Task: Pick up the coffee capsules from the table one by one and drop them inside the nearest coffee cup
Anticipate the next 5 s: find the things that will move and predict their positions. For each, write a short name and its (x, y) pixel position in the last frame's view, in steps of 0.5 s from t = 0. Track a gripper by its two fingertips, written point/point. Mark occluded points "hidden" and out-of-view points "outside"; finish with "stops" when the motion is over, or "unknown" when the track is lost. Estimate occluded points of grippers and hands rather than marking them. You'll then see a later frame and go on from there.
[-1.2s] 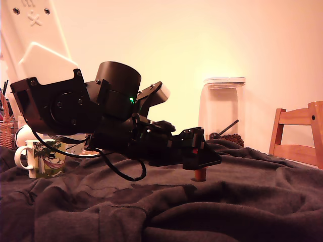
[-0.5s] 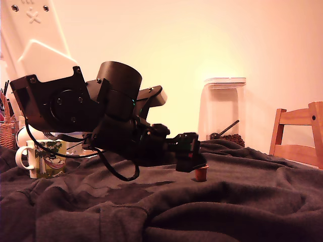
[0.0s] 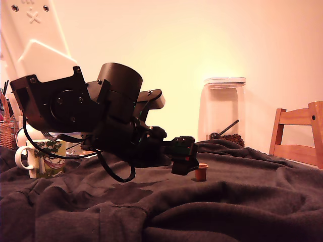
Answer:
orange coffee capsule: (201, 172) (201, 172) (201, 172) (201, 172) hidden (204, 173) (204, 173) (198, 151) (171, 134) (129, 118) (92, 103)
gripper: (172, 163)/(198, 165) (179, 160)/(205, 163) (185, 156)/(210, 158) (193, 164)/(218, 166) (194, 175)/(218, 177) (202, 176)/(209, 177) (202, 174)/(210, 175) (199, 164)/(207, 165) (168, 138)/(175, 139) (127, 114)/(134, 114) (89, 105)/(97, 105)

